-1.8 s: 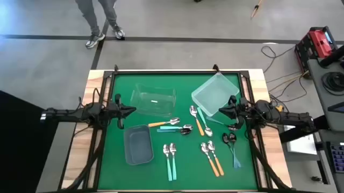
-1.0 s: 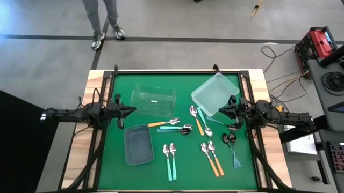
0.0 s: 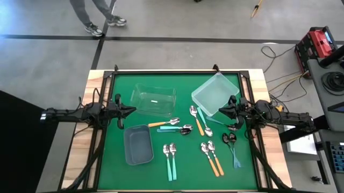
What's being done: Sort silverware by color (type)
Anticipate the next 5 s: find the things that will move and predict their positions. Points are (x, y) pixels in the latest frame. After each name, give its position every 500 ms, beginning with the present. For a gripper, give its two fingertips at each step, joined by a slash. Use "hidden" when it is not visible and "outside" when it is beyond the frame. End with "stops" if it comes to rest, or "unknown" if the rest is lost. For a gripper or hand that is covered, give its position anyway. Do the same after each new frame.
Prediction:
robot's left gripper: (136, 109)/(136, 109) (136, 109)/(136, 109) (136, 109)/(136, 109) (136, 109)/(136, 109) (136, 109)/(136, 109) (136, 109)/(136, 109) (128, 102)/(128, 102) (132, 99)/(132, 99) (140, 91)/(140, 91) (139, 89)/(139, 89) (138, 85)/(138, 85)
robot's right gripper: (216, 112)/(216, 112) (216, 112)/(216, 112) (216, 112)/(216, 112) (216, 112)/(216, 112) (216, 112)/(216, 112) (216, 110)/(216, 110) (216, 106)/(216, 106) (210, 94)/(210, 94) (206, 96)/(206, 96) (214, 114)/(214, 114) (215, 117)/(215, 117)

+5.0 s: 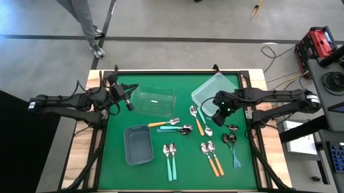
dark spoon with teal handle: (223, 123) (223, 123) (223, 123) (223, 123) (223, 123) (223, 123) (223, 124) (223, 124) (220, 125) (215, 125) (205, 121)
robot's right gripper: (215, 117)/(215, 117) (224, 123)/(224, 123) (221, 123)/(221, 123) (222, 122)/(222, 122) (219, 125)/(221, 121) (220, 126)/(222, 121) (220, 126)/(222, 123) (221, 125)/(221, 125) (218, 125)/(218, 125) (214, 127)/(214, 127) (201, 121)/(201, 121)

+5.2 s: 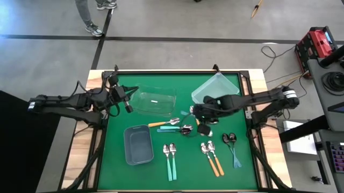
dark spoon with teal handle: (200, 117) (196, 110) (197, 99) (203, 94) (207, 92) (211, 91) stops
robot's right gripper: (198, 117)/(198, 117) (195, 109)/(195, 109) (191, 99)/(191, 99) (204, 90)/(204, 89) (208, 87)/(208, 87) (216, 88)/(216, 88) (217, 90)/(217, 89) (217, 89)/(217, 89) (214, 88)/(214, 88) (215, 93)/(215, 93) (214, 95)/(214, 95)

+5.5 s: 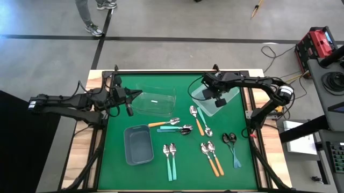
robot's left gripper: (142, 91)/(142, 91) (142, 91)/(142, 91) (142, 91)/(142, 91) (142, 91)/(142, 91) (142, 91)/(142, 91) (142, 91)/(142, 91) (142, 91)/(142, 91) (142, 91)/(142, 91) (142, 91)/(142, 91) (143, 92)/(143, 92) (153, 106)/(153, 106)
robot's right gripper: (212, 94)/(212, 94) (212, 94)/(212, 94) (211, 95)/(211, 95) (210, 95)/(210, 95) (210, 95)/(210, 95) (210, 95)/(210, 95) (210, 95)/(210, 95) (210, 95)/(210, 95) (210, 95)/(210, 94) (207, 90)/(207, 90) (200, 86)/(200, 85)

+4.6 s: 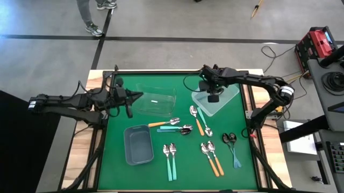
robot's left gripper: (143, 94)/(143, 94) (154, 108)/(154, 108) (161, 121)/(161, 121) (169, 133)/(169, 133) (172, 144)/(172, 144) (174, 151)/(173, 151) (173, 144)/(173, 152) (175, 141)/(175, 150) (176, 142)/(176, 150) (173, 141)/(173, 149) (172, 141)/(172, 147)
robot's right gripper: (207, 90)/(207, 89) (199, 87)/(199, 86) (198, 103)/(198, 103) (197, 125)/(197, 125) (200, 138)/(200, 137) (199, 153)/(198, 152) (194, 160)/(194, 159) (193, 158)/(193, 157) stops

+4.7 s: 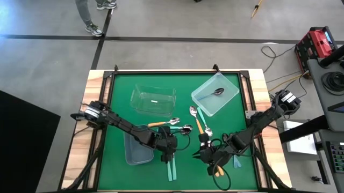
robot's left gripper: (173, 141)/(173, 148) (172, 141)/(172, 147) (173, 140)/(174, 145) (176, 140)/(176, 145) (173, 148)/(176, 152) (174, 151)/(177, 155) (171, 150)/(174, 154) (170, 151)/(174, 156) (171, 151)/(175, 157) stops

